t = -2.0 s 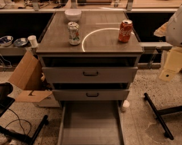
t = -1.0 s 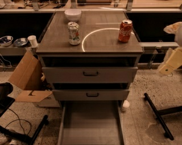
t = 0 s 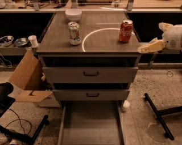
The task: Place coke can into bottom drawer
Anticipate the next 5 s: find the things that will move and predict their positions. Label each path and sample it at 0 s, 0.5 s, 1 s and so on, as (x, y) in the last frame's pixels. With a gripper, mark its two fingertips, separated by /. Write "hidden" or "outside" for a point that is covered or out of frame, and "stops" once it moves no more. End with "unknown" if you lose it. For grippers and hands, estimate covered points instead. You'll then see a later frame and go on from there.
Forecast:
red coke can: (125, 31) (125, 31) (125, 31) (125, 31) (125, 31) (124, 31) (124, 31) (123, 31) (124, 29) (129, 27) (131, 40)
robot gripper: (138, 50)/(160, 25) (132, 45)/(155, 29) (131, 44)/(154, 29) (125, 41)/(148, 27) (121, 38)/(142, 26) (118, 34)/(135, 25) (115, 31)/(128, 24) (116, 31)/(126, 24) (118, 28)/(127, 22) (122, 27)/(133, 20) (124, 40)/(136, 33)

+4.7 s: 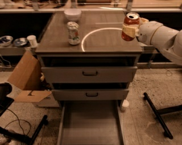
red coke can: (131, 27) (131, 47) (132, 67) (125, 75) (120, 82) (112, 95) (106, 102) (102, 106) (97, 109) (91, 114) (89, 118)
robot gripper: (123, 27)/(135, 19) (124, 47)/(136, 40) (125, 66)/(138, 61) (119, 74)/(131, 68) (114, 81)/(126, 75) (106, 96)/(116, 88) (101, 104)/(109, 95) (96, 108)/(104, 99) (91, 111)/(98, 102) (86, 117)/(93, 108) (84, 120)/(90, 112)

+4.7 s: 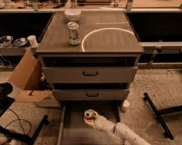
red coke can: (89, 116) (88, 119) (88, 121) (87, 123) (87, 123) (87, 124) (86, 127) (86, 130) stops
robot gripper: (84, 119)/(91, 110) (84, 121)/(90, 113) (83, 123)/(89, 115) (83, 125)/(89, 117) (83, 125)/(89, 117) (81, 127)/(87, 118) (80, 130)/(88, 116) (80, 133)/(91, 113) (78, 139)/(90, 116) (81, 141)/(92, 116) (83, 142)/(94, 117)

